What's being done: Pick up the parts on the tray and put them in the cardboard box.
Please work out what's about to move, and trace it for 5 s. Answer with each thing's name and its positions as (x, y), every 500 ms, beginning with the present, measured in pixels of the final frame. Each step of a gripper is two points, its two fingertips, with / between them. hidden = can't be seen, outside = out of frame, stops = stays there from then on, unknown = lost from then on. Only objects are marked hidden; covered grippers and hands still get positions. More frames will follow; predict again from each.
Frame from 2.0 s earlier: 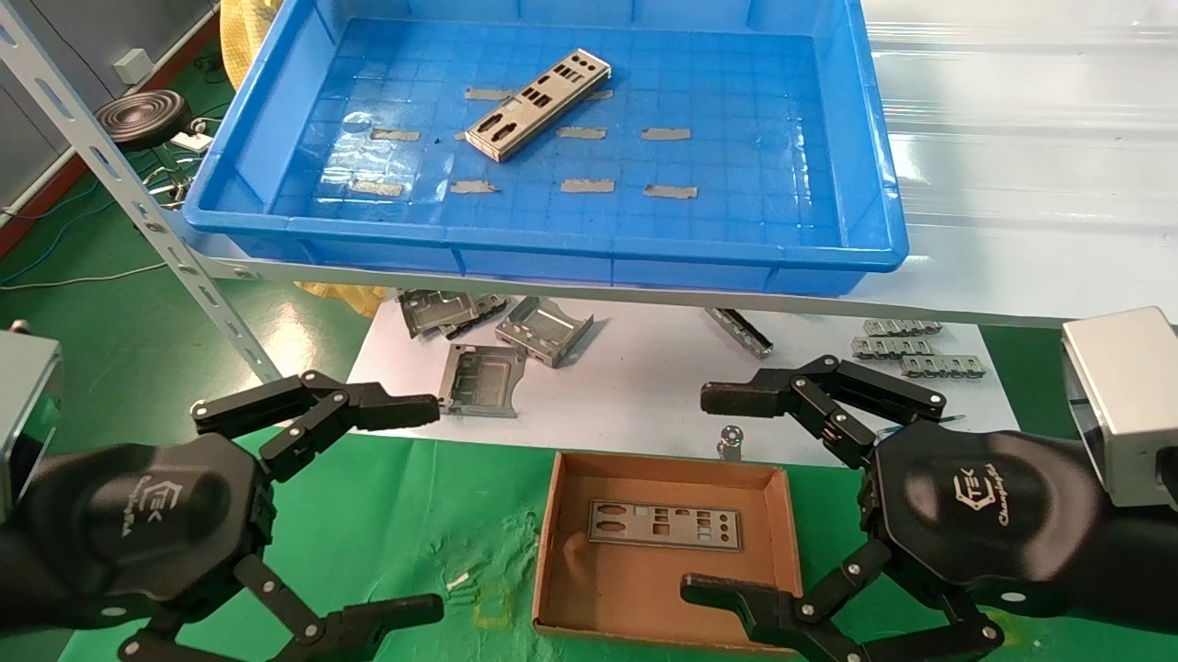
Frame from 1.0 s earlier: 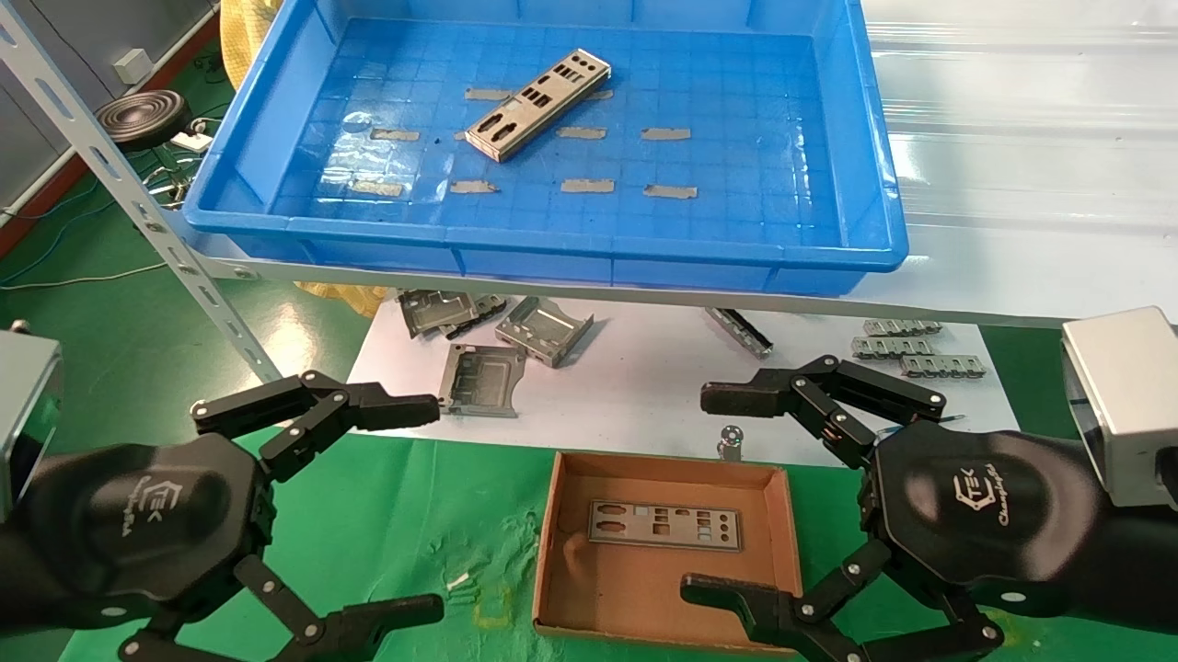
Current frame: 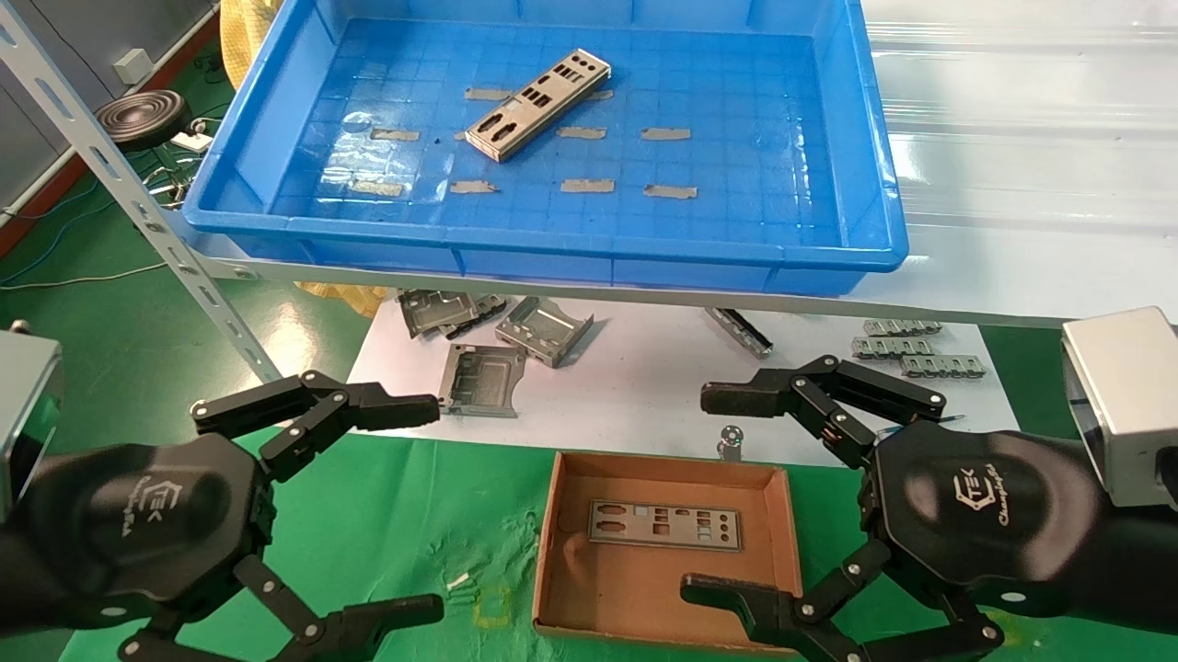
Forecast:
robot's left gripper: (433, 586)/(428, 426) (433, 586)/(429, 426) (433, 586)/(429, 426) (433, 586)/(428, 426) (433, 586)/(428, 426) (433, 586)/(428, 426) (449, 544)/(439, 390) (549, 255)/(514, 153) (586, 117)/(536, 57) (560, 98)/(504, 49) (564, 111)/(510, 61)
robot's right gripper: (745, 569)/(747, 420) (745, 569)/(747, 420) (745, 569)/(747, 420) (738, 559)/(740, 425) (722, 528)/(725, 445) (715, 497)/(716, 470) (714, 487)/(715, 480) (714, 487)/(715, 480) (714, 487)/(715, 480) (715, 498)/(716, 470) (723, 529)/(726, 444)

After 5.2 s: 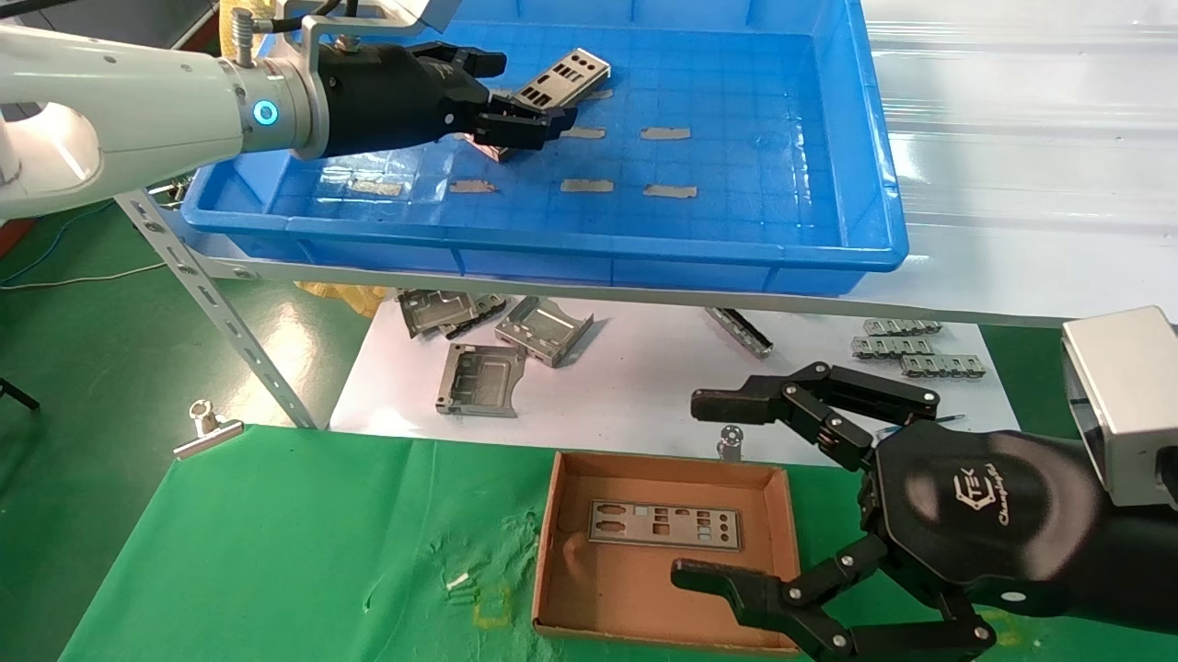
metal I/O shield plate: (537, 101) (537, 101) (539, 99) (540, 90) (542, 70) (566, 145) (605, 284) (644, 424) (658, 524) (657, 544) (660, 536)
robot's left gripper: (567, 110)/(512, 62) (563, 105)/(516, 69) (558, 98)/(532, 76) (557, 87)/(536, 70) (557, 75)/(535, 57) (594, 47)/(574, 27) (647, 185)/(637, 151) (645, 399)/(645, 361) (667, 538)/(669, 504) (672, 561)/(673, 529) (672, 547)/(671, 506)
robot's right gripper: (729, 544)/(732, 435) (742, 565)/(744, 422) stops

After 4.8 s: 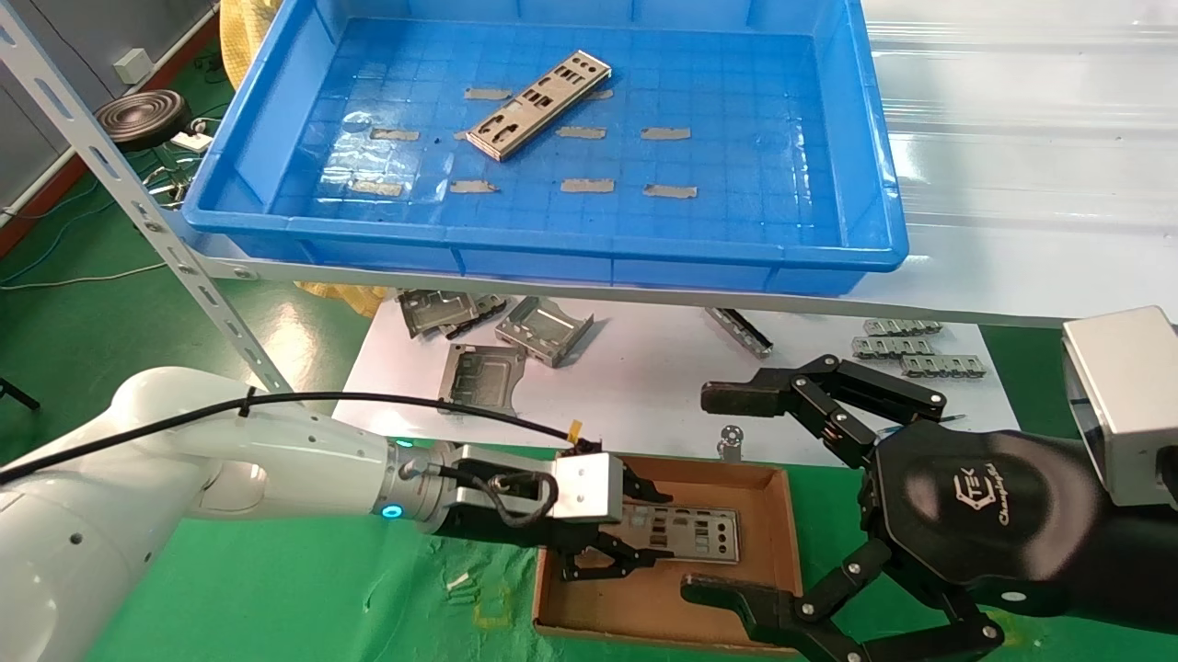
robot's left gripper: (671, 550)/(671, 516) (686, 556)/(682, 496) (691, 563)/(680, 471) (662, 539)/(644, 438) (602, 512)/(582, 407) (526, 513)/(509, 394) (449, 565)/(442, 415) (425, 598)/(422, 432) (430, 590)/(426, 428) stops

